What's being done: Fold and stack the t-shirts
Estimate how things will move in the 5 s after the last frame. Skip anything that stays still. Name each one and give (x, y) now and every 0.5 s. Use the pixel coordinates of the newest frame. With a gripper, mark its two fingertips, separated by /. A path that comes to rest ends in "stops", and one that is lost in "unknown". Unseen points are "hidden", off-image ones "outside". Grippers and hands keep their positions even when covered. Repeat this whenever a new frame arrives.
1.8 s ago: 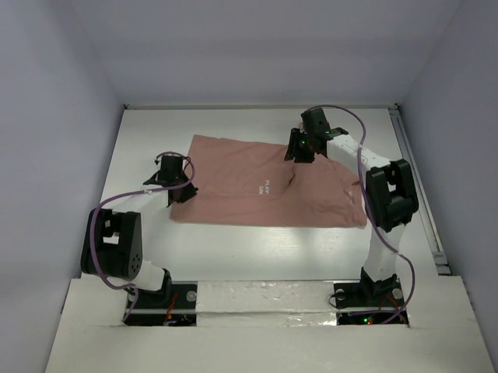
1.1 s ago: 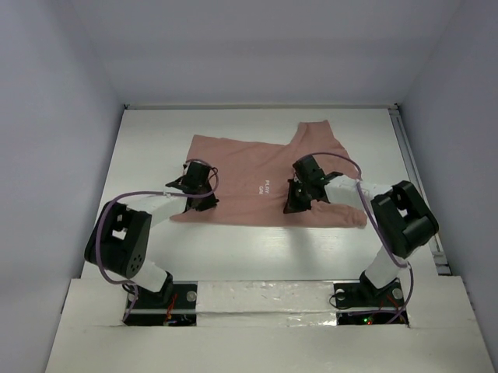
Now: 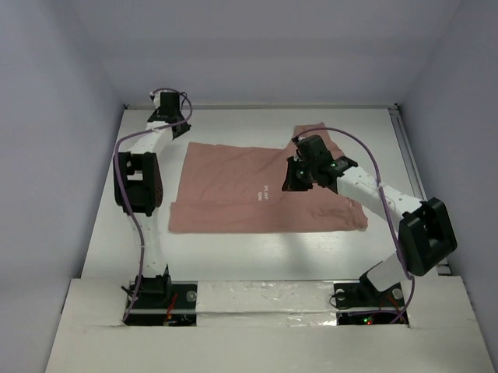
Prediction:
pink t-shirt: (272, 189) (272, 189) (272, 189) (272, 189) (272, 189) (272, 189) (272, 189) (272, 189) (272, 190) (269, 196) (267, 200)
robot's left gripper: (182, 131)/(185, 129) (184, 134)/(190, 132) (185, 142)/(192, 140) (188, 142)/(193, 140) (190, 142)/(192, 141) (191, 144)/(192, 143) (191, 146)/(192, 145) (190, 146)/(192, 145) (182, 143)/(184, 142) (177, 163)/(178, 163) (174, 177)/(176, 176)
robot's right gripper: (282, 189)/(282, 189) (285, 196)/(285, 196) (284, 196)/(284, 196) (283, 196)/(283, 196) (286, 168)/(289, 169) (323, 120)/(331, 125) (320, 122)/(326, 126) (322, 126)/(322, 126) (332, 135)/(332, 135) (344, 167)/(344, 167) (350, 200)/(350, 200)

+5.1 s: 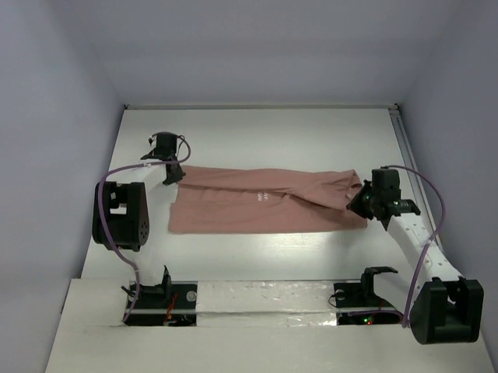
robot's left gripper: (174, 180)/(176, 179) (165, 186)/(178, 179) (185, 178)/(197, 174) (187, 177)/(198, 173) (188, 176)/(199, 172) (190, 170)/(200, 166) (189, 171)/(199, 167) (185, 170)/(195, 165) (184, 169)/(193, 164) (181, 173)/(191, 166) (193, 176)/(204, 170)
robot's right gripper: (349, 206)/(349, 206) (344, 201)/(350, 204) (315, 182)/(323, 186) (315, 193)/(315, 193) (298, 210)/(300, 211) (320, 191)/(320, 191) (347, 179)/(350, 183) (348, 174)/(348, 174) (355, 166)/(355, 166) (348, 166)/(348, 166) (334, 214)/(334, 214)

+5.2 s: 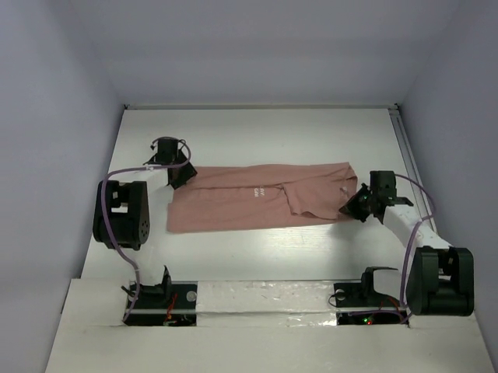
pink t-shirt: (262, 197) (249, 186) (237, 178) (230, 176) (230, 176) (246, 181) (280, 193) (280, 193) (279, 190) stops
robot's left gripper: (185, 182)/(195, 175) (176, 185)/(186, 178) (187, 165)/(199, 158) (188, 150)/(190, 149) (189, 141)/(192, 140) (192, 153)/(198, 150) (215, 180)/(225, 177) (246, 136)/(254, 133) (254, 129)/(255, 128) (227, 130)/(238, 123) (231, 219)/(241, 217)
robot's right gripper: (339, 209)/(339, 209) (321, 184)/(321, 184) (261, 123)/(265, 127) (263, 135)/(263, 135) (241, 210)/(250, 215) (272, 210)/(272, 210) (318, 213)/(320, 215) (317, 212)/(317, 212) (314, 210)/(315, 210) (311, 210)/(319, 214) (317, 244)/(326, 249)

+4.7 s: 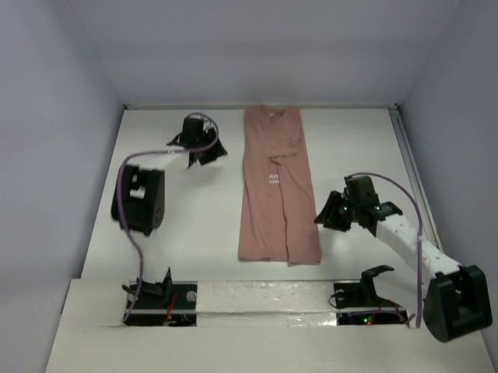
pink t-shirt: (277, 188) (277, 188) (277, 188) (278, 190) (275, 182) (273, 165) (272, 158) (272, 158) (271, 158) (262, 156) (257, 159)
robot's left gripper: (218, 158)/(227, 153) (231, 248)/(241, 246) (240, 256)/(249, 254) (242, 258)/(244, 257) (247, 222)/(249, 222) (242, 159)/(244, 159) (239, 151)/(241, 151) (242, 157)/(245, 156) (249, 193)/(250, 193) (247, 194)/(249, 193) (236, 200)/(238, 199)
robot's right gripper: (314, 221)/(322, 225) (318, 250)/(326, 256) (317, 258)/(322, 262) (320, 260)/(320, 260) (325, 224)/(325, 224) (315, 165)/(315, 165) (311, 153)/(311, 153) (303, 146)/(303, 146) (272, 171)/(272, 171) (270, 124)/(270, 124) (290, 166)/(290, 166)

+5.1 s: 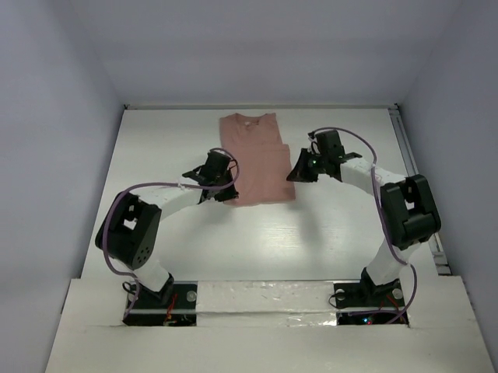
pink t-shirt: (256, 161) (254, 162) (254, 162) (254, 162) (255, 164) (257, 175) (257, 163) (255, 155) (255, 156) (253, 161) (245, 168)
robot's left gripper: (235, 196)/(237, 196) (224, 201)/(226, 200) (216, 199)/(223, 196) (219, 203)/(225, 200) (221, 201)/(223, 200) (227, 229)/(229, 229) (220, 145)/(222, 144) (214, 144)/(225, 138) (231, 126)/(233, 125) (231, 179)/(233, 178) (220, 155)/(223, 154)
robot's right gripper: (287, 178)/(287, 178) (288, 201)/(288, 201) (292, 196)/(297, 198) (288, 201)/(294, 205) (290, 202)/(290, 202) (303, 221)/(303, 221) (300, 145)/(300, 145) (286, 132)/(295, 138) (274, 142)/(274, 142) (279, 184)/(279, 184) (273, 149)/(273, 149)

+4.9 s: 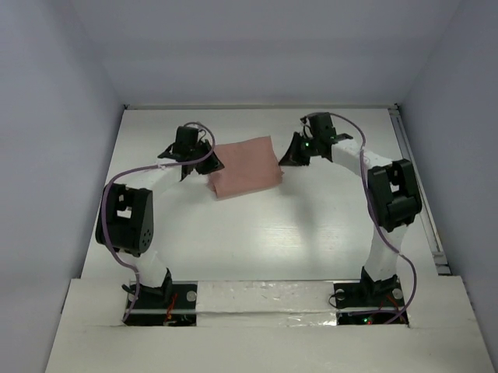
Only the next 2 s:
robot's left gripper: (221, 167)/(224, 166) (211, 158)/(213, 157) (203, 155)/(206, 153) (190, 99)/(209, 94) (137, 122)/(167, 110)
robot's right gripper: (279, 165)/(279, 165) (259, 147)/(259, 147) (265, 150)/(265, 150) (296, 124)/(296, 124) (339, 137)/(359, 146)

